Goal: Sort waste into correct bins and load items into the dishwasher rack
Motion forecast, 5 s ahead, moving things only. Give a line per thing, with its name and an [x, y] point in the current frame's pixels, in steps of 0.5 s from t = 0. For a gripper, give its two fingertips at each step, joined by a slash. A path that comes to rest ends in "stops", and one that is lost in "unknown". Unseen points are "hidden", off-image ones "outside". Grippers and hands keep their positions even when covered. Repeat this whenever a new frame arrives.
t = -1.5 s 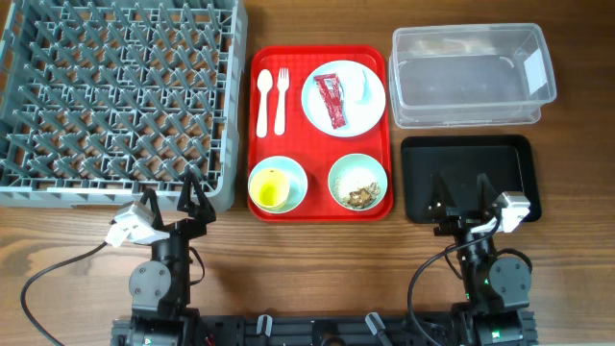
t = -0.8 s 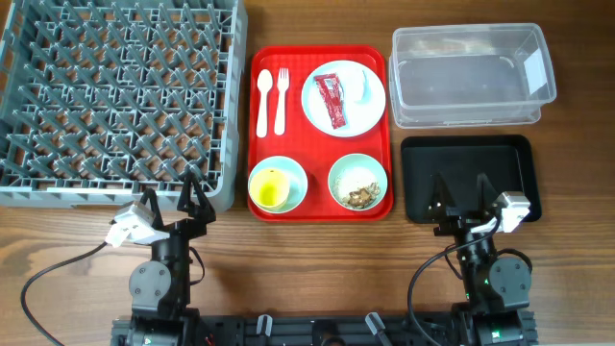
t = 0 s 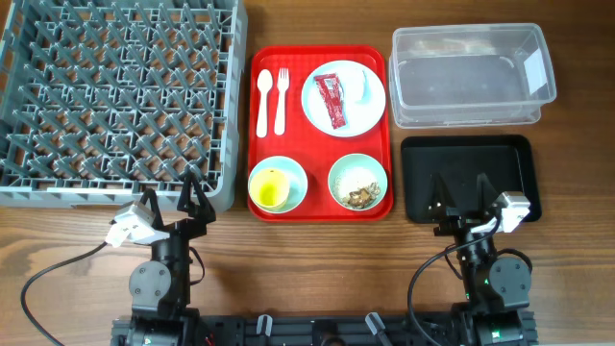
yellow cup: [270, 188] [270, 188] [270, 188] [270, 188] [270, 188] [271, 188] [274, 185] [284, 173] [319, 151] [310, 138] [285, 137]
robot's left gripper: [150, 190]/[188, 174] [150, 190]/[188, 174] [176, 171]/[215, 176] [168, 163]/[215, 153] [181, 192]/[230, 174] [139, 207]/[192, 187] [135, 229]/[189, 212] [133, 223]/[188, 207] [195, 159]/[234, 157] [265, 130]/[262, 116] [277, 144]/[272, 140]
robot's right gripper: [436, 173]/[479, 174] [436, 173]/[479, 174] [412, 187]/[444, 172] [390, 168]/[423, 156] [299, 187]/[336, 174] [276, 177]/[306, 172] [286, 178]/[300, 177] [294, 173]/[295, 173] [347, 136]/[347, 136] [330, 129]/[331, 128] [290, 126]/[290, 126]

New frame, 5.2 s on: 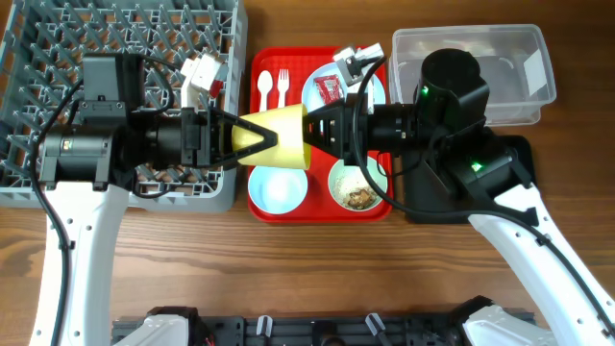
yellow cup: [275, 137] [276, 138] [232, 144] [176, 152] [193, 167] [197, 174] stops
red wrapper: [331, 100] [331, 100] [331, 100] [331, 100] [331, 100] [331, 100] [331, 100] [331, 100] [331, 100] [331, 100] [354, 52]
robot's left gripper: [277, 144]/[273, 141] [276, 145]/[273, 144] [209, 139]/[233, 134] [153, 157]/[181, 145] [171, 167]/[206, 155] [157, 170]/[205, 146] [148, 172]/[203, 157] [142, 197]/[200, 184] stops
robot's right gripper: [288, 129]/[289, 129] [283, 138]/[296, 116] [349, 141]/[376, 137] [336, 207]/[379, 195] [337, 206]/[382, 192] [335, 198]/[380, 184] [318, 186]/[359, 176] [294, 163]/[332, 158] [307, 98]/[344, 93] [321, 103]/[341, 99] [335, 83]/[335, 83]

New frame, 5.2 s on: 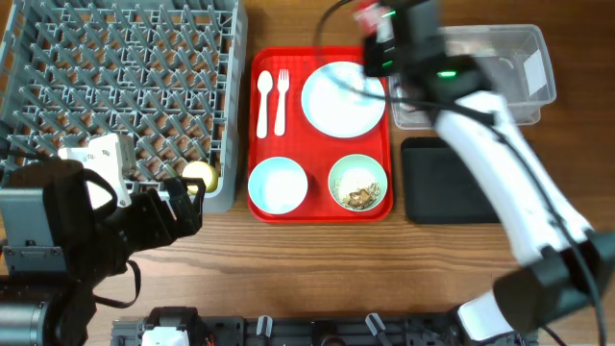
red wrapper: [371, 18] [429, 75] [423, 81] [419, 85] stops
crumpled white tissue: [356, 86] [356, 86] hidden hidden hidden hidden [437, 108] hidden [437, 109] stops
green bowl: [357, 182] [357, 182] [357, 182] [357, 182] [357, 182] [357, 182] [357, 182] [357, 182] [358, 182] [360, 182] [368, 174]
robot's right gripper: [382, 40]/[382, 40] [421, 64]/[452, 67] [338, 66]/[368, 60] [337, 80]/[361, 75] [356, 102]/[356, 102] [409, 28]/[410, 28] [399, 74]/[446, 76] [363, 164]/[391, 163] [334, 170]/[353, 167] [327, 186]/[339, 184] [334, 180]/[335, 180]

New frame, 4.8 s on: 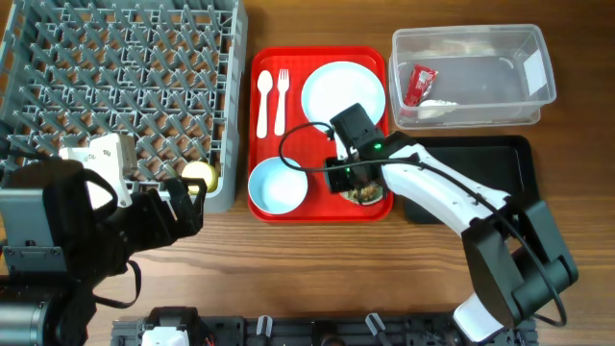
green bowl: [359, 177] [381, 170] [403, 163] [414, 167] [423, 166] [433, 161] [429, 158] [400, 159] [371, 161] [350, 171] [349, 174]
rice and food scraps: [361, 185] hidden hidden hidden hidden [449, 189] [449, 189] [450, 184] [450, 180] stops
robot's right gripper: [332, 180]/[335, 179] [340, 181]/[341, 181] [372, 161]/[373, 161] [423, 155]/[423, 155] [421, 151]/[421, 151] [437, 151]/[437, 151] [446, 142]/[446, 142] [450, 143]/[449, 143] [383, 169]/[383, 168] [340, 178]/[340, 178] [319, 184]/[362, 168]

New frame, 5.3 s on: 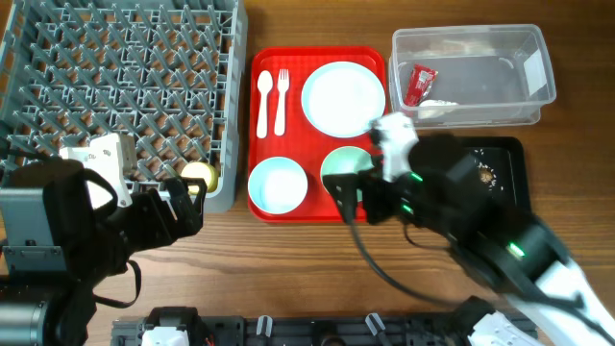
robot's left gripper: [144, 197]/[201, 184] [144, 197]/[201, 184] [144, 197]/[201, 185] [144, 197]/[201, 185] [144, 197]/[201, 185] [152, 187]/[205, 170] [219, 122]/[266, 104] [262, 92]/[294, 93] [259, 99]/[287, 100] [259, 100]/[277, 100] [268, 99]/[269, 99]
robot's right gripper: [326, 179]/[372, 160] [408, 166]/[467, 148] [440, 166]/[492, 162] [430, 175]/[478, 174] stops

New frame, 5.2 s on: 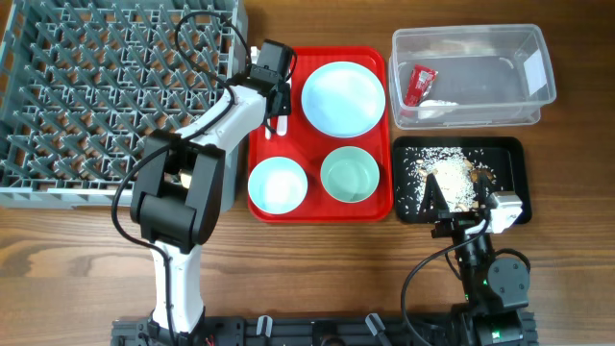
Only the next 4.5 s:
white plastic spoon: [269, 105] [245, 93] [215, 98] [216, 97] [216, 96] [216, 96] [216, 96] hidden hidden [216, 96]
white plastic fork: [284, 102] [284, 102] [284, 102] [284, 102] [283, 104] [281, 108] hidden hidden hidden [217, 99]
robot's left gripper: [267, 101]/[268, 101] [245, 75]/[245, 75] [196, 90]/[227, 91] [266, 82]/[290, 85] [282, 104]/[285, 104] [277, 101]/[278, 101] [216, 80]/[216, 80] [177, 101]/[224, 100] [198, 144]/[239, 141] [294, 173]/[320, 174]

